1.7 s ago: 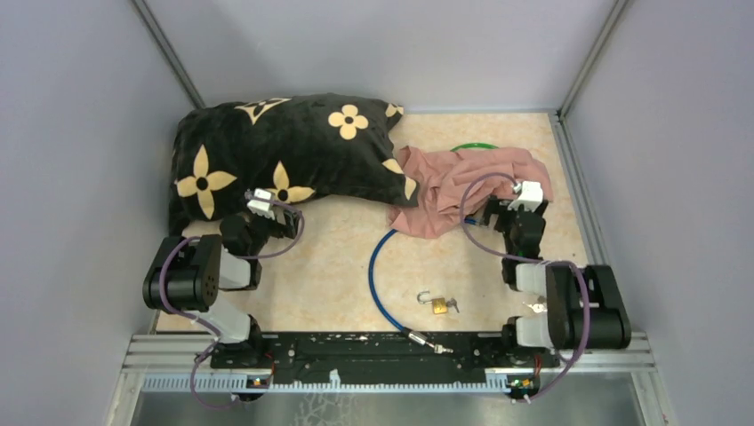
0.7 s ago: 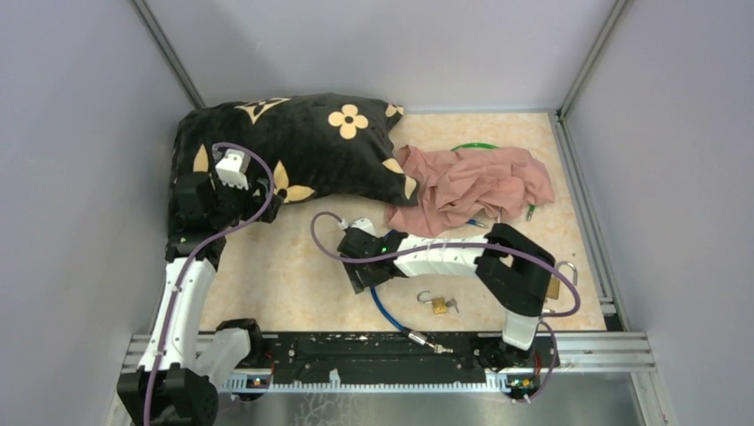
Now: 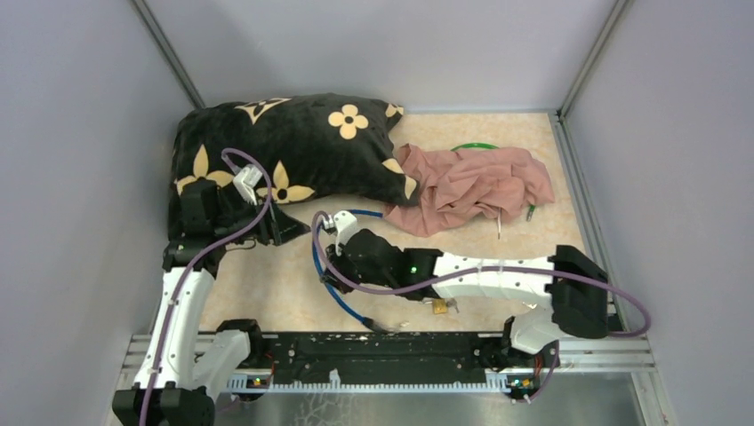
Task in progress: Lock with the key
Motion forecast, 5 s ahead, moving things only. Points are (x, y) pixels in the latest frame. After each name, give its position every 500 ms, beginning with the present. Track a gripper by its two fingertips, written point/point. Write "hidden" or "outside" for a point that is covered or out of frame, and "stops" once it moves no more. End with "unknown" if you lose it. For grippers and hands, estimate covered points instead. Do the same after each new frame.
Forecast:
blue cable lock: (357, 260) (352, 252) (346, 243) (341, 234) (336, 226) (330, 217) (325, 209) (319, 200) (314, 192) (327, 214) (334, 239)
keys of the blue lock: (398, 326) (388, 318) (379, 310) (369, 303) (359, 295) (350, 287) (340, 279) (330, 271) (321, 263) (315, 266) (307, 275)
pink cloth: (469, 188) (466, 181) (463, 173) (459, 165) (456, 158) (453, 150) (450, 142) (447, 135) (443, 127) stops
robot's left gripper: (298, 224)/(309, 227) (323, 260)/(326, 259) (312, 256)/(313, 256) (305, 254)/(306, 254) (302, 236)/(303, 237) (296, 229)/(297, 230) (293, 235)/(294, 236) (305, 223)/(306, 224) (306, 211)/(307, 212) (309, 233)/(310, 235) (306, 252)/(307, 254)
robot's right gripper: (324, 274)/(326, 273) (302, 279)/(304, 277) (364, 251)/(382, 236) (474, 250)/(475, 250) (462, 108)/(463, 108) (472, 79)/(473, 79) (492, 176)/(493, 176) (471, 132)/(472, 132) (409, 102)/(410, 102) (408, 144)/(430, 126) (364, 229)/(366, 194)

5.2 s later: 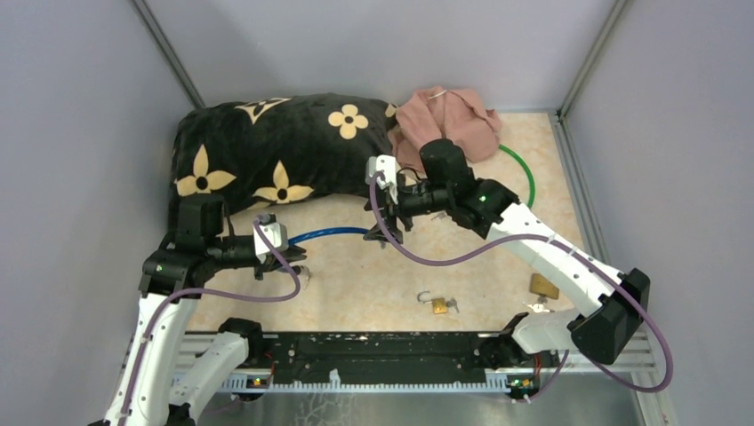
blue cable lock: (331, 245) (334, 243) (338, 237) (347, 226) (349, 202) (347, 199) (345, 207) (343, 211) (284, 196) (236, 196) (221, 197)
keys of the blue lock: (306, 277) (307, 276) (311, 281) (338, 288) (343, 263) (341, 264) (341, 282) (341, 273) (337, 253) (318, 236) (313, 232)
robot's left gripper: (306, 253)/(307, 255) (307, 253)/(307, 255) (308, 254)/(308, 256) (307, 244)/(315, 267) (311, 241)/(320, 260) (308, 229)/(318, 241) (307, 229)/(320, 249) (321, 255)/(322, 260) (307, 235)/(308, 238) (260, 230)/(262, 234) (254, 228)/(256, 231)
robot's right gripper: (363, 236)/(364, 209) (374, 237)/(375, 225) (375, 225)/(376, 223) (382, 203)/(383, 200) (389, 189)/(390, 186) (383, 179)/(384, 176) (383, 182)/(384, 179) (385, 186)/(386, 182) (340, 177)/(341, 173) (285, 172)/(286, 168) (272, 178)/(273, 174)

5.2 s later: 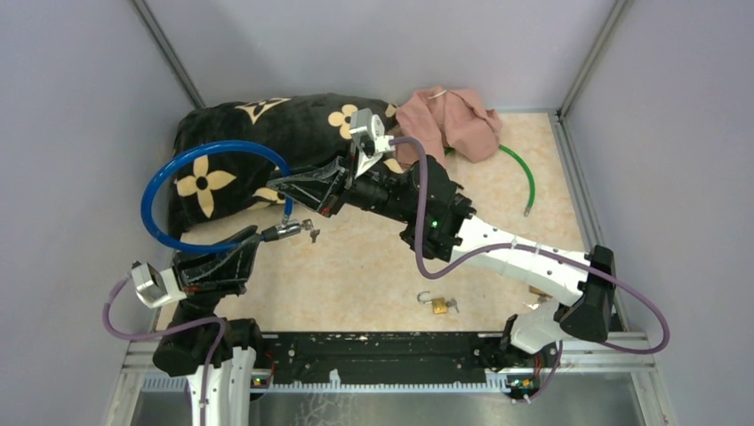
blue cable lock: (218, 197) (210, 200) (204, 201) (208, 216) (210, 219) (202, 213) (200, 211) (197, 218) stops
robot's left gripper: (253, 227)/(255, 230) (248, 226)/(250, 229) (243, 225)/(244, 228) stops
robot's right gripper: (269, 179)/(270, 175) (259, 190)/(260, 186) (251, 192)/(252, 188) (261, 235)/(269, 188) (276, 222)/(282, 185) (263, 206)/(263, 203) (262, 217)/(263, 203) (309, 257)/(313, 206) (301, 250)/(308, 223) (296, 234)/(301, 215) (297, 227)/(297, 224)

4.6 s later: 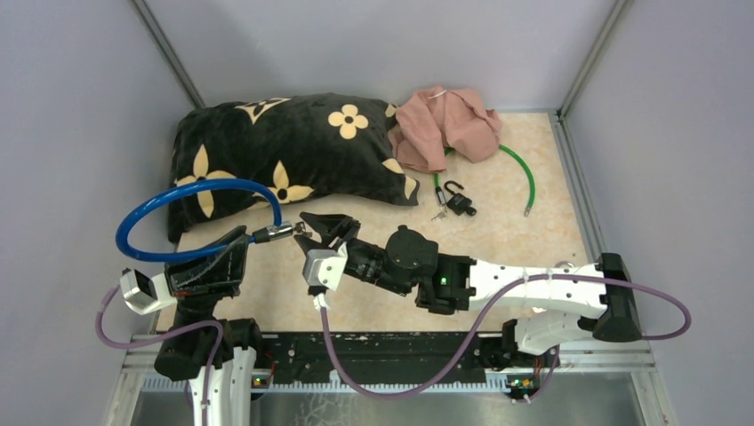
blue cable lock: (200, 220) (200, 218) (204, 225) (203, 234) (199, 239) (199, 238) (199, 237) (202, 228) (211, 187) (217, 186) (234, 195)
keys of the blue lock: (303, 231) (302, 233) (305, 235) (302, 237) (298, 239) (299, 238) (299, 238) (303, 236) (302, 219) (323, 218) (352, 220)
robot's left gripper: (242, 228)/(243, 231) (243, 229)/(244, 233) (244, 233)/(246, 237) (246, 233)/(248, 237) (238, 234)/(240, 238) (239, 234)/(241, 238) (240, 235)/(242, 238) (242, 223)/(243, 226) (255, 205)/(255, 206) (257, 209)/(258, 210) (243, 207)/(245, 209)
robot's right gripper: (295, 233)/(300, 214) (297, 228)/(297, 225) (290, 254)/(300, 201) (270, 239)/(275, 210) (260, 224)/(261, 218) (294, 242)/(299, 206) (294, 247)/(294, 228) (293, 239)/(293, 236) (298, 217)/(299, 214) (308, 215)/(308, 213) (363, 220)/(364, 218)

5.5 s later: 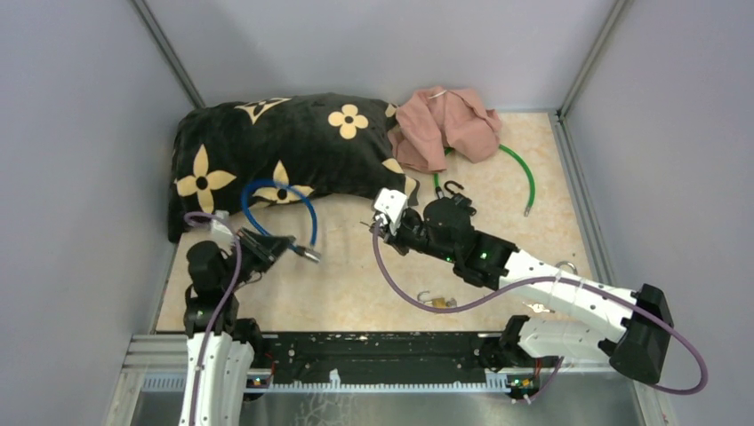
blue cable lock: (280, 219) (311, 264) stops
keys of the blue lock: (369, 226) (317, 254) (316, 260) (316, 261) (316, 261) (316, 261) (316, 261) (316, 261) hidden hidden hidden
green cable lock: (484, 175) (484, 175) (484, 175) (484, 175) (484, 175) (483, 179) (475, 204) (423, 237) (389, 242) (375, 237) (374, 236)
keys of the green lock: hidden (439, 214) hidden hidden (440, 214) (443, 220) (449, 264) (422, 308) (400, 322) (384, 305) (376, 298)
black padlock: (459, 200) (459, 200) (459, 200) (459, 201) (458, 200) (455, 194) hidden (457, 210) (450, 217) hidden hidden
robot's left gripper: (292, 238)/(293, 237) (309, 291)/(316, 273) (293, 287)/(304, 262) (277, 259)/(292, 240) (267, 228)/(285, 221) (269, 224)/(288, 219) (291, 235)/(303, 232) (346, 271)/(359, 261) (356, 260)/(356, 260) (345, 252)/(345, 252) (342, 253)/(342, 253)
robot's right gripper: (371, 226)/(372, 225) (319, 252)/(320, 250) (319, 243)/(338, 227) (450, 170)/(459, 171) (434, 186)/(444, 185) (433, 181)/(434, 181) (428, 231)/(429, 230) (382, 277)/(384, 276) (367, 294)/(368, 293) (400, 228)/(427, 203) (422, 237)/(442, 228)

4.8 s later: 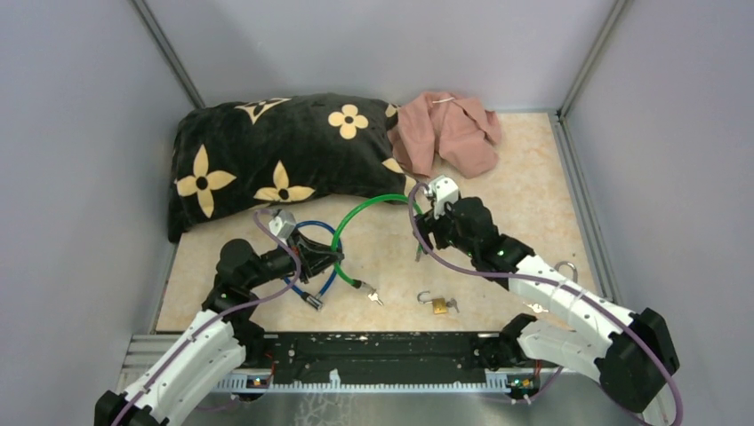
green cable lock: (373, 235) (375, 236) (377, 239) (354, 209) (333, 182) (316, 172) (323, 167) (324, 166) (295, 174) (209, 206) (189, 218)
keys of the green lock: (376, 298) (376, 299) (376, 300) (371, 259) (357, 226) (341, 235) (349, 230) (350, 230) (339, 228) (295, 217) (286, 215)
robot's left gripper: (342, 252)/(342, 252) (342, 254)/(342, 254) (342, 256)/(342, 256) (332, 242)/(332, 242) (308, 217)/(312, 220) (304, 215)/(312, 221) (310, 222)/(324, 239) (308, 221)/(325, 242) (313, 222)/(315, 224) (241, 215)/(243, 218) (237, 224)/(239, 227)
robot's right gripper: (415, 230)/(438, 215) (421, 236)/(428, 233) (420, 234)/(422, 233) (403, 176)/(406, 175) (375, 158)/(378, 156) (369, 144)/(372, 142) (368, 139)/(371, 137) (379, 127)/(382, 124) (360, 139)/(363, 136) (258, 178)/(260, 173) (235, 181)/(237, 176)

